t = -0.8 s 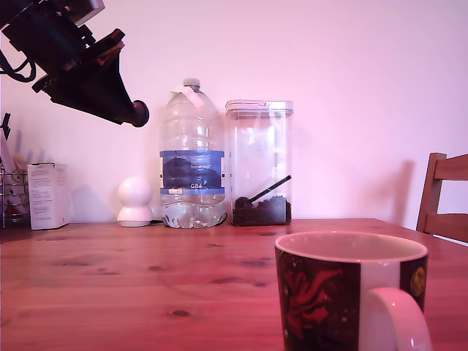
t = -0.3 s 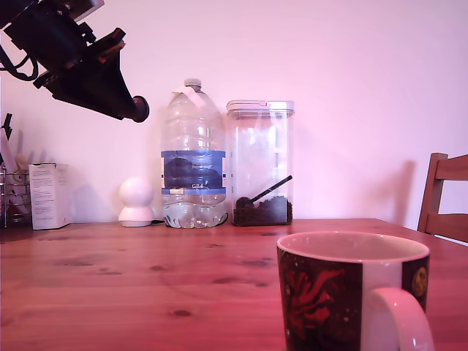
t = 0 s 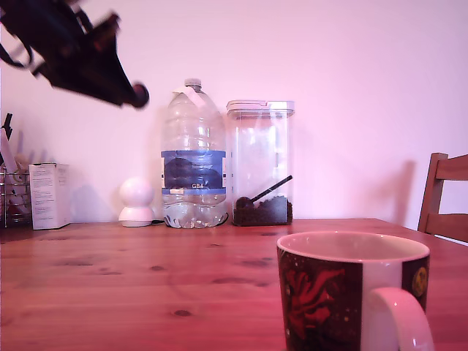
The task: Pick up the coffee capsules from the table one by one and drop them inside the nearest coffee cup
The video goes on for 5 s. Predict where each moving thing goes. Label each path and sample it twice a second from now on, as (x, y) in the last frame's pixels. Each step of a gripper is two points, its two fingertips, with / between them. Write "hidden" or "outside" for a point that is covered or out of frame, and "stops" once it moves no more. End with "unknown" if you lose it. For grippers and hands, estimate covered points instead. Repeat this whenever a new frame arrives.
red and dark coffee capsule: (136, 95) (138, 62) (157, 44) (175, 26) (222, 45) (289, 77) (360, 131) (363, 191) (353, 219) hidden hidden
black robot gripper: (136, 99)/(121, 104) (136, 65)/(123, 76) (156, 49)/(143, 69) (176, 34)/(163, 63) (220, 52)/(200, 79) (285, 84)/(257, 107) (359, 140)/(326, 155) (364, 197)/(330, 208) (354, 225)/(321, 233) (362, 227)/(313, 233) (376, 148)/(331, 159)

